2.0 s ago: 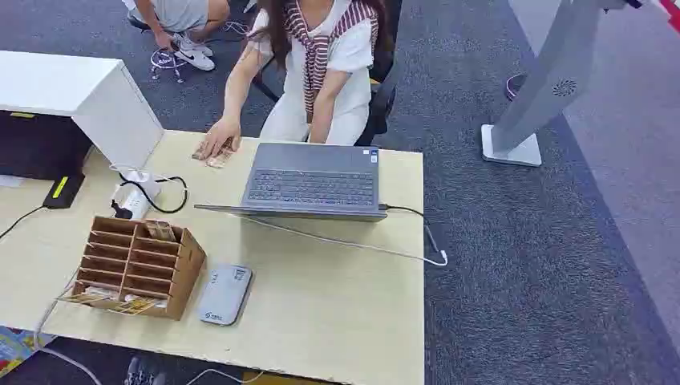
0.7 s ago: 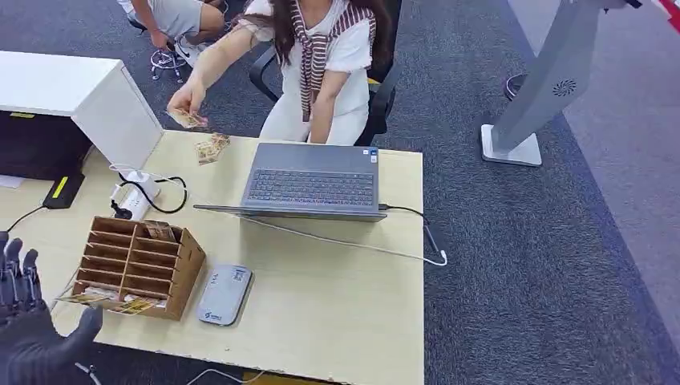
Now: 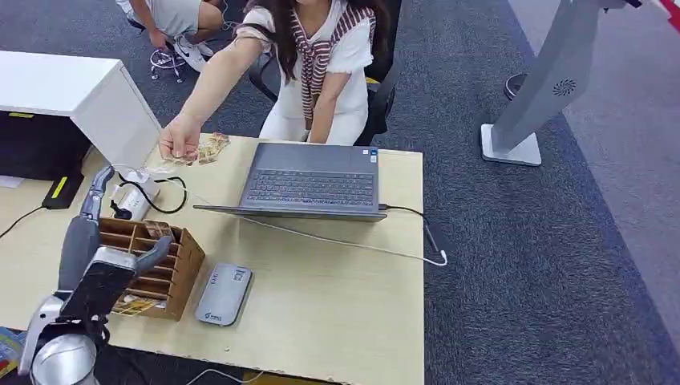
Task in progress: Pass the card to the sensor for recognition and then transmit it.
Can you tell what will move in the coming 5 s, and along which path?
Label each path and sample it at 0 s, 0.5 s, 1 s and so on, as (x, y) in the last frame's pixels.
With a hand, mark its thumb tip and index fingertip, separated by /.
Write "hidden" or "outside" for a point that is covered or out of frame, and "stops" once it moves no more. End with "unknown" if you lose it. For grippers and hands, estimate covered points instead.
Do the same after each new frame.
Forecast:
tan patterned card: (168, 166) (168, 187) (149, 177) (134, 163) (134, 153) (136, 155) (150, 194) (184, 256) (214, 287) (219, 301) (219, 300)
robot hand: (168, 238)/(111, 167) (149, 205)/(123, 139) (142, 182)/(112, 103) (135, 169)/(114, 104) (123, 155)/(120, 129) (122, 158)/(128, 147) (139, 201)/(149, 182) (172, 266)/(185, 240) (204, 290)/(212, 275) (210, 302)/(217, 290) (208, 299)/(216, 288)
seated woman's hand: (177, 157)/(166, 158) (173, 173)/(164, 173) (161, 169)/(152, 168) (144, 158)/(137, 158) (136, 150)/(130, 153) (146, 146)/(143, 152) (222, 132)/(225, 136) (260, 129)/(262, 132) (266, 138)/(258, 143) stops

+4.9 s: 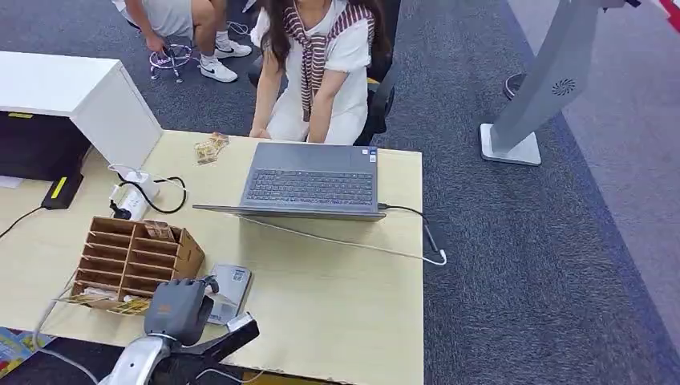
tan patterned card: (220, 299) (216, 304) (215, 304) (215, 299) (207, 245) (177, 184) (132, 118) (124, 98) (174, 118) (203, 144) (201, 153)
robot hand: (209, 299)/(217, 287) (205, 302)/(211, 290) (205, 301)/(211, 289) (205, 296)/(211, 284) (195, 249)/(205, 232) (165, 189)/(173, 172) (120, 121)/(125, 105) (114, 105)/(114, 87) (127, 123)/(108, 71) (152, 176)/(117, 108) (164, 260)/(125, 206)
seated woman's hand: (266, 138)/(258, 143) (266, 138)/(258, 143) (266, 138)/(258, 143) (262, 108)/(270, 113) (233, 99)/(242, 104) (200, 89)/(200, 108) (166, 80)/(150, 121) (139, 75)/(132, 104) (174, 103)/(168, 114) (203, 131)/(195, 131) (238, 134)/(230, 135)

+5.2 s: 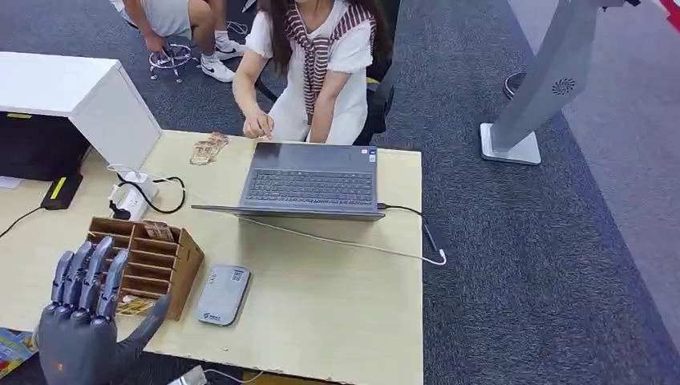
yellow patterned card: (135, 305) (135, 305) (135, 305) (135, 305) (135, 305) (135, 305) (135, 305) (136, 306) (137, 306) (136, 297) (126, 245)
robot hand: (166, 298)/(125, 251) (161, 364)/(155, 297) (146, 347)/(133, 282) (133, 333)/(114, 270) (131, 333)/(113, 270) (134, 334)/(116, 271) (134, 332)/(118, 272) (130, 323)/(124, 286) (125, 314)/(130, 303) (122, 304)/(127, 294) (111, 252)/(116, 241)
seated woman's hand: (261, 133)/(254, 136) (251, 140)/(238, 145) (259, 77)/(257, 84) (276, 45)/(282, 56) (330, 140)/(329, 158) (330, 139)/(328, 157) (330, 138)/(324, 155) (329, 137)/(324, 153) (329, 136)/(326, 152) (329, 134)/(325, 151) (300, 123)/(298, 140)

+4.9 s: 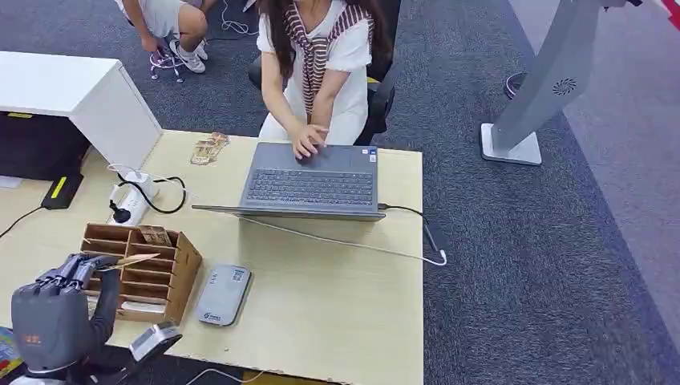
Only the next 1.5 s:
yellow patterned card: (131, 261) (115, 169) (117, 97) (121, 86)
robot hand: (112, 269)/(117, 259) (107, 174)/(111, 162) (107, 102)/(108, 91) (113, 93)/(113, 80)
seated woman's hand: (327, 131)/(324, 146) (197, 92)/(193, 127) (120, 73)/(116, 112) (115, 79)/(117, 94)

